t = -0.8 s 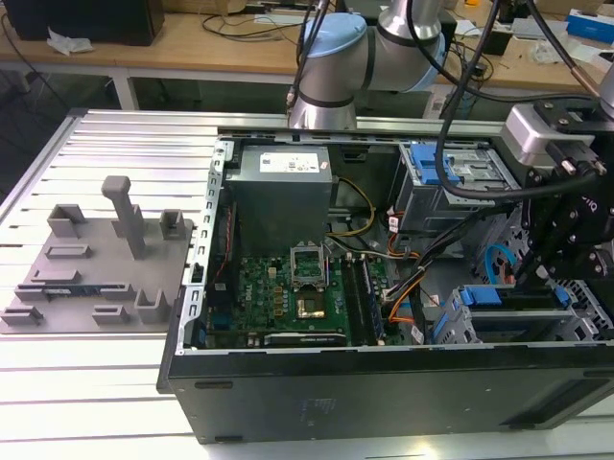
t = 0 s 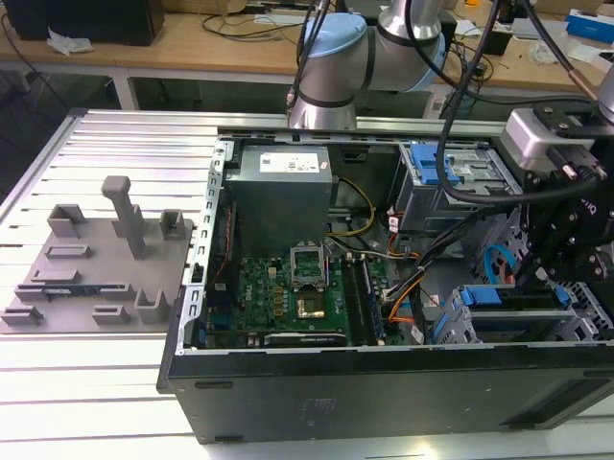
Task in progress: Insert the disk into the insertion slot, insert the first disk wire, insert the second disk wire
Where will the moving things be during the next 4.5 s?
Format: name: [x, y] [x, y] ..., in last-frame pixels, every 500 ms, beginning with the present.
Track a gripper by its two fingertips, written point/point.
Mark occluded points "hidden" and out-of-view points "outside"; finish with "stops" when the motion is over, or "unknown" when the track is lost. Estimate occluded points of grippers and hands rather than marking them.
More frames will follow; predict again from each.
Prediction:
gripper: [529, 279]/[531, 284] [528, 280]/[531, 285] [527, 281]/[530, 286] [526, 282]/[529, 287] [524, 285]/[528, 290] [519, 277]/[532, 298] [525, 266]/[539, 287] [539, 252]/[546, 262] [545, 251]/[545, 252] [545, 251]/[545, 252]

